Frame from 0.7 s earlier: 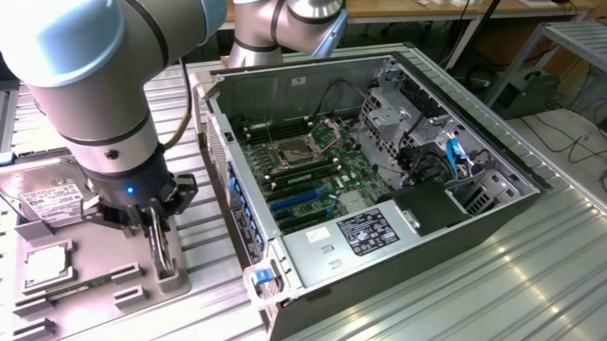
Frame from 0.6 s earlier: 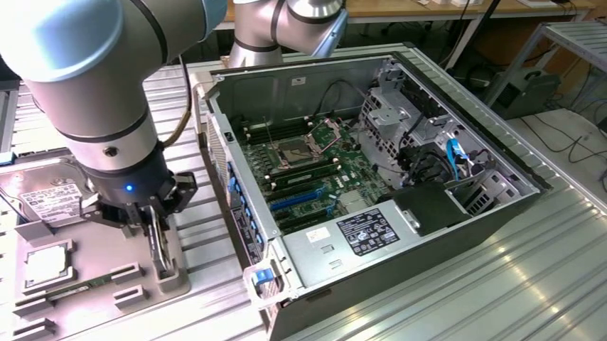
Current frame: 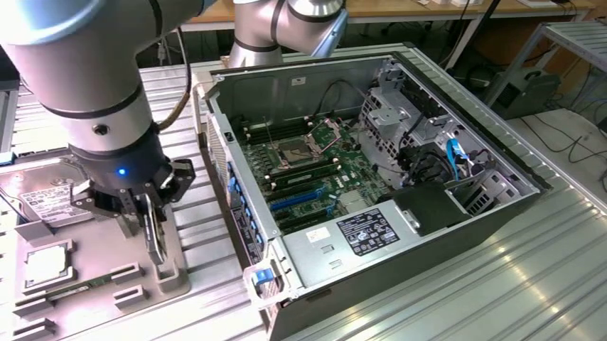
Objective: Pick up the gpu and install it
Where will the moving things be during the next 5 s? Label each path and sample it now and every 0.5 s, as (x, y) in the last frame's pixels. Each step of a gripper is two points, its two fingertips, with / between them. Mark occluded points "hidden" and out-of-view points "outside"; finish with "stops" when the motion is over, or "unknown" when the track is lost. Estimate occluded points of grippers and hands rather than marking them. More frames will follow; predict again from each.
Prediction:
graphics card: (151, 225) (147, 217) (141, 206) (137, 197) (135, 191) (133, 183) (130, 175) (127, 166) (123, 157) (119, 147) (115, 138)
gripper: (161, 217)/(147, 221) (158, 208)/(143, 212) (155, 200)/(140, 204) (152, 190)/(135, 194) (149, 183)/(132, 187) (147, 176)/(129, 180) (144, 169)/(126, 173) (141, 161)/(122, 165) (137, 151)/(118, 154) (133, 139)/(113, 143) (128, 125)/(106, 128)

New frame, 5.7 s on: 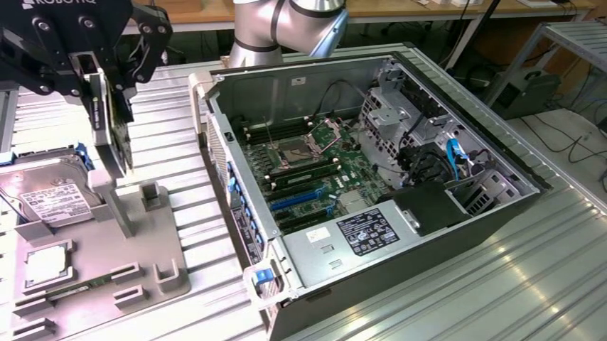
graphics card: (109, 124) (119, 122) (130, 120) (140, 117) (153, 116) (167, 115) (181, 113) (198, 111) (216, 109) (235, 107) (249, 105)
gripper: (126, 117)/(104, 121) (134, 116)/(112, 119) (139, 115)/(118, 119) (150, 113)/(130, 117) (164, 112)/(144, 116) (175, 114)/(155, 118) (192, 112)/(173, 115) (207, 109)/(189, 112) (222, 107)/(205, 110) (238, 105)/(222, 108) (257, 103)/(242, 106)

